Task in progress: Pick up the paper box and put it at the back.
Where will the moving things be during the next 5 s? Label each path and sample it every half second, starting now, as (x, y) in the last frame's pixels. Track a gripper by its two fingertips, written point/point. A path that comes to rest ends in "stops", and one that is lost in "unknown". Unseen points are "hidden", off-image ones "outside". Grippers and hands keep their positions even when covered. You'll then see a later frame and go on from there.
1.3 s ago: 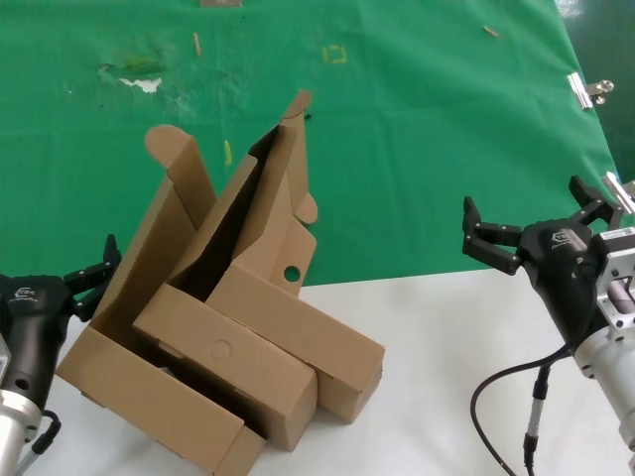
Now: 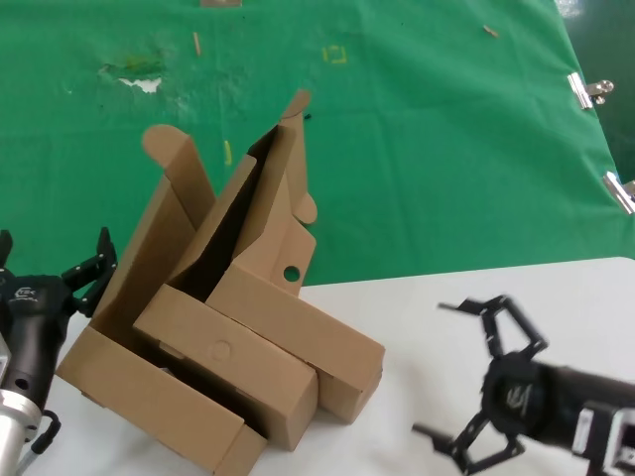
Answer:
open brown cardboard box: (293, 279) (293, 279) (293, 279) (380, 233) (467, 188) (513, 158) (498, 153) (483, 148) (450, 159) (447, 163) (443, 167)
left gripper: (5, 230)/(105, 227) (29, 221)/(86, 220) (50, 219)/(68, 218) (52, 220)/(66, 219) stops
right gripper: (413, 427)/(439, 304) (371, 445)/(389, 329) (346, 433)/(364, 347) (389, 376)/(401, 321) (432, 319)/(438, 294) (464, 279)/(467, 273) (482, 267)/(484, 258) (499, 254)/(501, 244) (464, 261)/(464, 251) (464, 274)/(465, 237) (463, 288)/(465, 222)

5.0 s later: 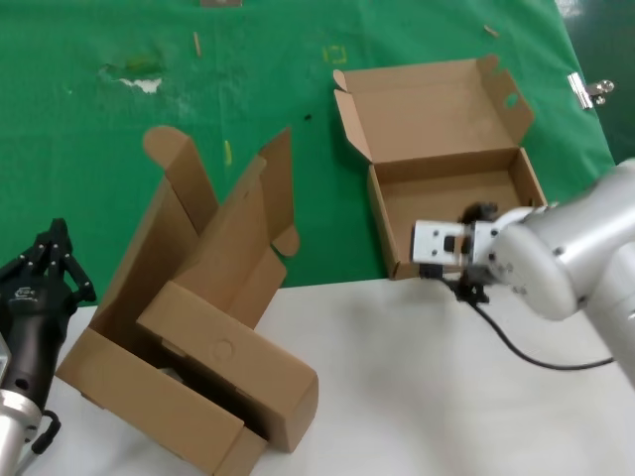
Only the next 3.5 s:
left gripper: (56, 220)/(62, 219) (45, 221)/(72, 220) (34, 222)/(82, 220) (23, 223)/(91, 221) (3, 233)/(106, 228) (0, 239)/(110, 232) stops
right gripper: (463, 288)/(465, 222) (427, 262)/(448, 185) (391, 237)/(432, 148) (354, 212)/(415, 111) (353, 192)/(432, 105) (392, 179)/(489, 120) (435, 186)/(538, 151) (468, 196)/(574, 178)

